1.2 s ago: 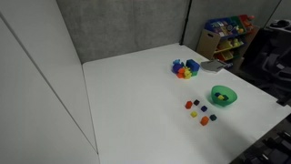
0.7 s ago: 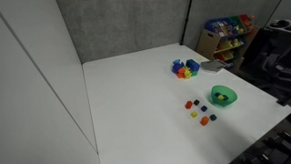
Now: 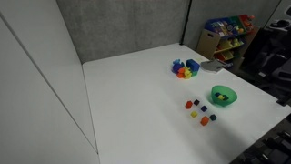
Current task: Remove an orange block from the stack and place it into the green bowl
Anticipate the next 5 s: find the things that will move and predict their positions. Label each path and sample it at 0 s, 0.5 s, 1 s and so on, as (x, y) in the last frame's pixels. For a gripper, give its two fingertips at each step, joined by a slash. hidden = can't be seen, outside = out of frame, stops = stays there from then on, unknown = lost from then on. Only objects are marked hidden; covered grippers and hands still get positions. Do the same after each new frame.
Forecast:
orange block: (205, 119) (205, 119) (205, 119) (205, 119) (205, 119) (205, 119) (205, 119) (204, 118) (205, 107) (212, 92) (219, 86)
gripper: (267, 72)/(257, 81) (255, 84)/(244, 91) (240, 97)/(227, 104) (227, 108)/(215, 114) (221, 114)/(208, 120) (215, 116)/(203, 121) (211, 118)/(200, 123) (206, 119)/(202, 121) (205, 108)/(201, 109) (214, 92)/(210, 92) (225, 84)/(217, 85)

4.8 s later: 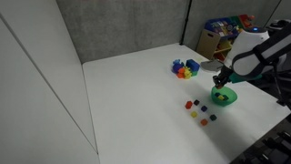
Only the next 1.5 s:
gripper: (221, 87)/(217, 88) (229, 78)/(216, 79) (236, 75)/(222, 77) (253, 64)/(238, 69)

